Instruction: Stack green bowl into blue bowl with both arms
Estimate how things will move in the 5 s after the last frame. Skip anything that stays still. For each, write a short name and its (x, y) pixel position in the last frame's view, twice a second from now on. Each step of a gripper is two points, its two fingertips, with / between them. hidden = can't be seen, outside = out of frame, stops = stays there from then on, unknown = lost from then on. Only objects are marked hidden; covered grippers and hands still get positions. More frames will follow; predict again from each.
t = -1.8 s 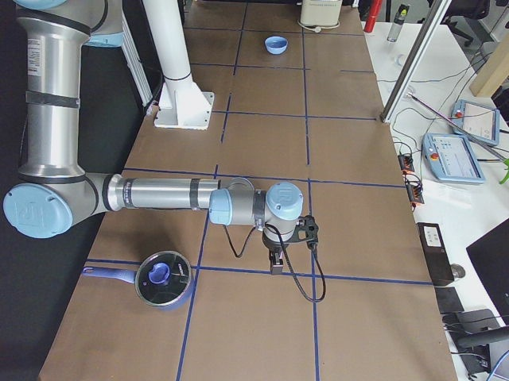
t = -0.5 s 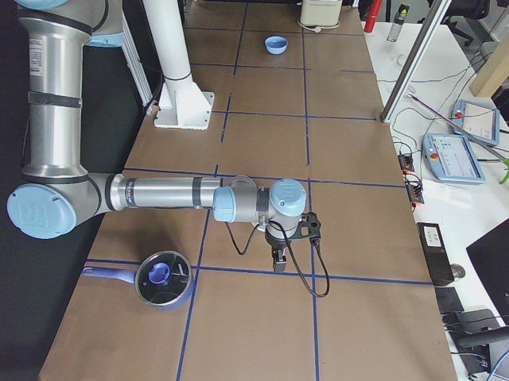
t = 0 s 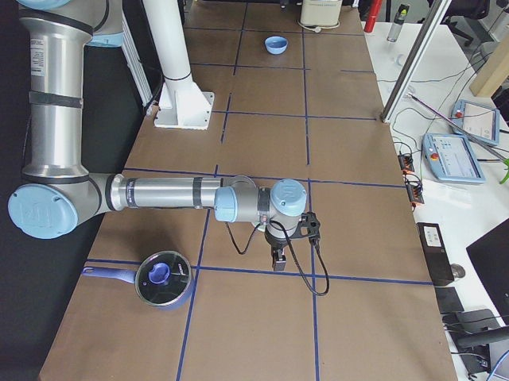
blue bowl: (276, 45) (276, 45) (276, 45) (276, 50) (277, 67) (277, 85) (277, 97) (276, 103) (275, 108) stops
right gripper: (278, 271)/(278, 267) (278, 271)/(278, 267) (278, 272)/(278, 268) (278, 272)/(278, 268) (280, 269)/(280, 265) (283, 267)/(283, 263) (284, 265)/(284, 261) (286, 264)/(286, 260) (284, 260)/(284, 255) (277, 247)/(277, 240) (270, 235)/(271, 225)
left gripper: (282, 8)/(282, 4) (280, 20)/(280, 16) (278, 32)/(278, 28) (276, 45)/(276, 41) (276, 61)/(276, 58) (275, 78)/(275, 74) (275, 89)/(275, 86) (275, 96)/(275, 92) (274, 100)/(274, 96) outside outside

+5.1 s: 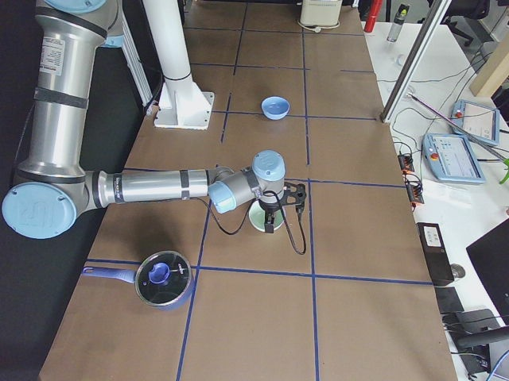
green bowl: (266, 216) (266, 216) (267, 214) (276, 192) (286, 170) (288, 129) (283, 102) (277, 103) stops
right gripper: (269, 233)/(270, 223) (264, 238)/(266, 226) (261, 241)/(263, 226) (269, 214)/(271, 203) (277, 187)/(279, 179) (277, 141)/(280, 136) (271, 110)/(275, 107) (266, 107)/(270, 105) (276, 115)/(279, 111) (285, 122)/(288, 116) (294, 150)/(297, 144)

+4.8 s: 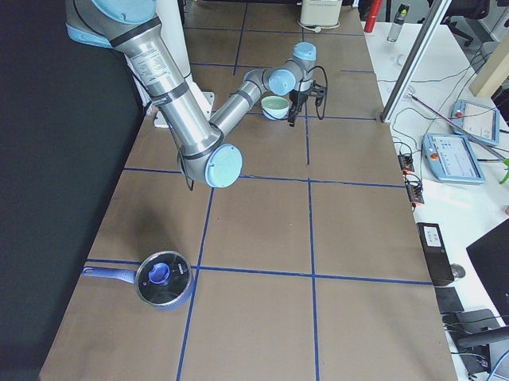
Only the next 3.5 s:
right gripper: (291, 126)/(293, 120) (299, 186)/(302, 181) (290, 241)/(292, 236) (259, 275)/(260, 271) (257, 278)/(258, 274) stops

